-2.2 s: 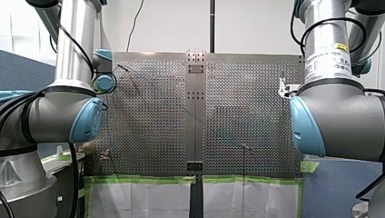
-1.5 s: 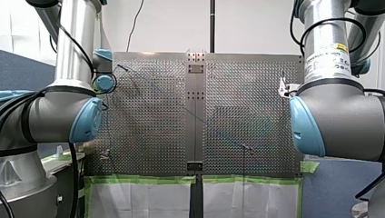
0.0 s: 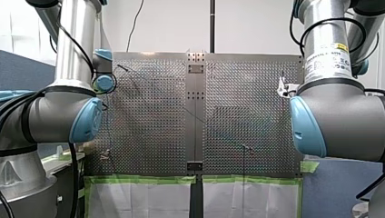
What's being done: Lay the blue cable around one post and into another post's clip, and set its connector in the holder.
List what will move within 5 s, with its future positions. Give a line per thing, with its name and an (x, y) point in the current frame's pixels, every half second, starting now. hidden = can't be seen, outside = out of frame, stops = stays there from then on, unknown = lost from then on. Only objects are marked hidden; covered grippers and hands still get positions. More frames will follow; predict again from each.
robot's left gripper: (103, 79) (103, 79) (103, 79) (103, 79) (106, 83) (107, 80) (113, 78) (114, 78) (112, 75) (107, 58) (113, 48)

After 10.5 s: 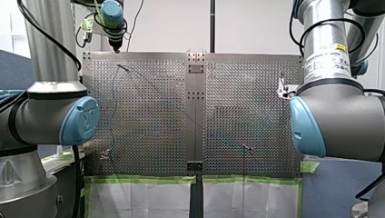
robot's left gripper: (118, 45) (117, 45) (125, 51) (136, 74) (145, 100) (158, 124) (160, 145) (163, 156) (168, 151) (171, 145) (174, 139)

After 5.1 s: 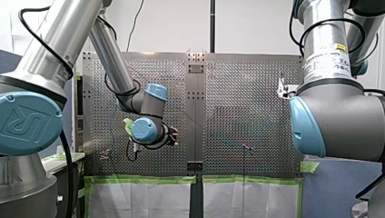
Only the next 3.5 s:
robot's left gripper: (174, 137) (175, 131) (175, 127) stops

